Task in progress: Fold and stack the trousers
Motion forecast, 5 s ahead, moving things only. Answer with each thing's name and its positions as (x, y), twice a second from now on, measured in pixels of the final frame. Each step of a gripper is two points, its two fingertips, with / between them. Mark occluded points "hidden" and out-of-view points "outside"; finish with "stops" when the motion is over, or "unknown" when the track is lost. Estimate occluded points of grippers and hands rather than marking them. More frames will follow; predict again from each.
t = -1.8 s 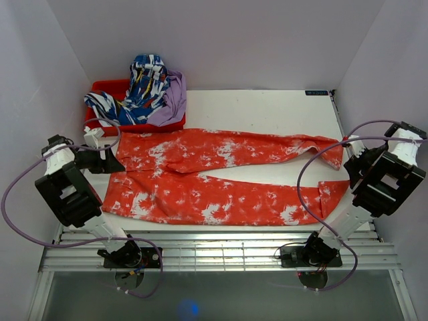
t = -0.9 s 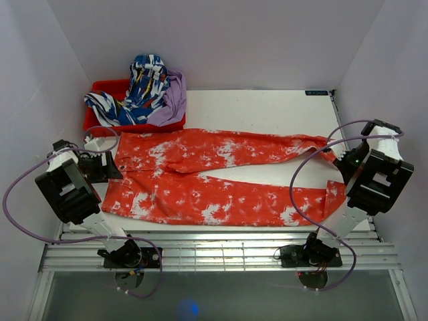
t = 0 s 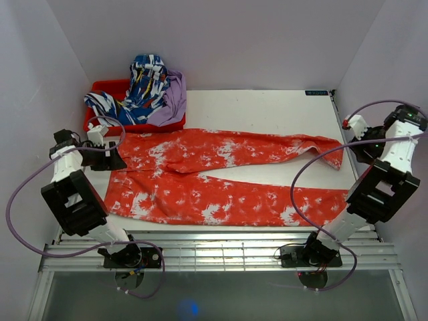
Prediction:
red tie-dye trousers: (217, 179) (217, 179) (218, 179) (223, 181) (223, 181) (223, 181) (223, 181) (215, 183) (207, 185) stops
robot's left gripper: (112, 166)/(126, 166) (116, 172)/(130, 170) (113, 174)/(127, 173) (109, 162)/(123, 164) (111, 175)/(119, 176) (94, 178)/(104, 178) (139, 162)/(147, 167) (118, 174)/(127, 177) (103, 135)/(116, 140) (102, 139)/(115, 141) (110, 140)/(119, 147)
robot's right gripper: (357, 161)/(364, 151) (319, 163)/(323, 157) (339, 159)/(339, 159) (347, 161)/(351, 148) (322, 161)/(325, 153) (318, 159)/(322, 152) (316, 175)/(319, 168) (317, 167)/(320, 161) (315, 141)/(318, 136) (311, 163)/(312, 159) (319, 149)/(321, 136)

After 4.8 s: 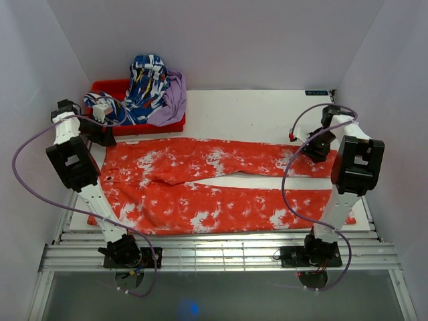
red tie-dye trousers: (207, 188) (207, 188) (207, 188) (207, 188) (207, 188) (207, 187) (207, 187) (207, 186) (209, 179) (208, 164) (209, 167)
robot's left gripper: (106, 138)/(117, 144) (113, 145)/(120, 152) (115, 147)/(120, 153) (114, 146)/(119, 154) (112, 145)/(117, 153) (112, 146)/(115, 153) (110, 139)/(115, 150) (118, 145)/(118, 145) (110, 136)/(110, 136) (105, 110)/(105, 110) (101, 113)/(101, 113)
robot's right gripper: (315, 162)/(316, 153) (320, 147)/(320, 131) (317, 151)/(315, 138) (321, 148)/(318, 134) (326, 157)/(323, 145) (324, 152)/(324, 152) (324, 150)/(324, 149) (325, 144)/(325, 144) (336, 127)/(336, 127) (336, 119)/(336, 119) (350, 123)/(350, 123)

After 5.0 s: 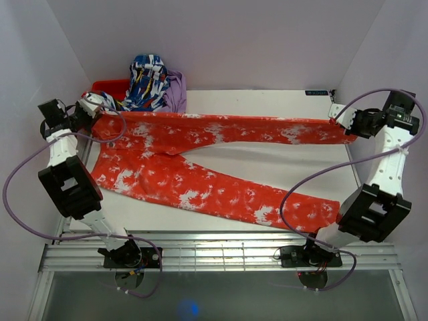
red tie-dye trousers: (209, 167) (209, 182) (205, 186) (203, 187) (200, 188) (200, 189) (203, 183) (211, 180) stops
robot's left gripper: (100, 114)/(100, 114) (89, 144)/(89, 144) (94, 179)/(94, 179) (92, 179)/(92, 179) (78, 173)/(78, 173) (90, 193)/(90, 193) (98, 184)/(101, 188) (97, 178)/(105, 191) (92, 169)/(102, 187) (99, 173)/(111, 183) (101, 171)/(114, 181)
robot's right gripper: (351, 125)/(351, 125) (339, 170)/(339, 170) (329, 207)/(329, 207) (338, 186)/(338, 186) (326, 208)/(326, 208) (324, 222)/(324, 222) (332, 212)/(332, 211) (343, 199)/(344, 183) (354, 187)/(357, 164) (348, 188)/(363, 180) (339, 197)/(353, 204)

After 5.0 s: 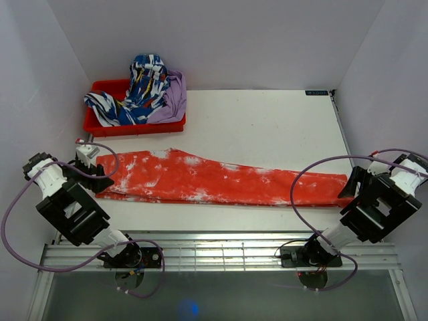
robot's left gripper: (101, 171)/(114, 181) (103, 173)/(116, 183) (102, 174)/(116, 183) (103, 174)/(116, 183) (103, 175)/(117, 184) (104, 176)/(117, 184) (103, 178)/(116, 185) (98, 177)/(112, 182) (92, 181)/(105, 182) (93, 190)/(106, 191) (93, 185)/(106, 186)
robot's right gripper: (339, 197)/(353, 204) (342, 200)/(348, 205) (345, 195)/(348, 197) (341, 193)/(359, 205) (346, 196)/(346, 196) (340, 141)/(341, 141) (341, 201)/(359, 194) (339, 196)/(353, 195) (340, 199)/(346, 199) (339, 195)/(356, 195) (339, 196)/(350, 198)

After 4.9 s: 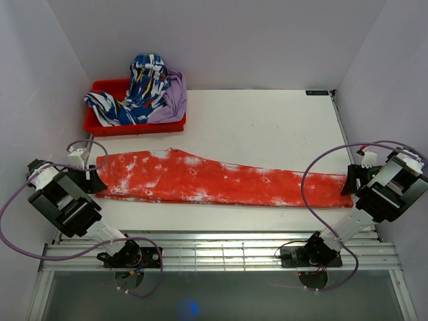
red tie-dye trousers: (213, 180) (213, 180) (222, 177) (205, 176) (195, 176) (190, 177) (187, 177) stops
robot's left gripper: (94, 186)/(107, 187) (92, 181)/(105, 182) (103, 175)/(118, 185) (123, 175)/(134, 184) (121, 179)/(133, 184) (121, 181)/(134, 186) (122, 183)/(134, 187) (122, 183)/(134, 187) (124, 181)/(136, 186) (164, 150)/(171, 159) (202, 184)/(208, 182)
robot's right gripper: (342, 194)/(355, 195) (342, 197)/(342, 197) (354, 175)/(355, 175) (316, 153)/(317, 153) (261, 154)/(261, 154) (225, 166)/(225, 166) (207, 175)/(207, 175) (195, 174)/(195, 174) (190, 170)/(196, 168) (248, 168)/(251, 167) (257, 189)/(259, 193)

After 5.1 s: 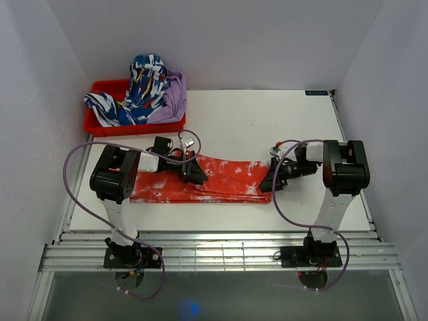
red tie-dye trousers: (185, 177) (185, 177) (185, 177) (185, 176) (194, 176) (218, 172) (221, 169) (216, 169) (211, 170) (206, 171) (203, 173)
robot's left gripper: (203, 183)/(208, 179) (196, 150)/(204, 159) (144, 140)/(159, 144) (134, 146)/(148, 147) (115, 162)/(128, 159) (120, 181)/(132, 177) (146, 179)/(148, 178) (161, 179)/(161, 179) (165, 179)/(165, 179) (167, 179)/(167, 179) (168, 180)/(168, 180)
robot's right gripper: (258, 187)/(261, 191) (281, 162)/(295, 153) (269, 184)/(279, 185) (264, 177)/(268, 181) (279, 173)/(279, 174) (296, 158)/(297, 158) (291, 145)/(292, 145) (256, 133)/(256, 133) (213, 143)/(213, 143) (186, 156)/(187, 156) (174, 162)/(174, 162)

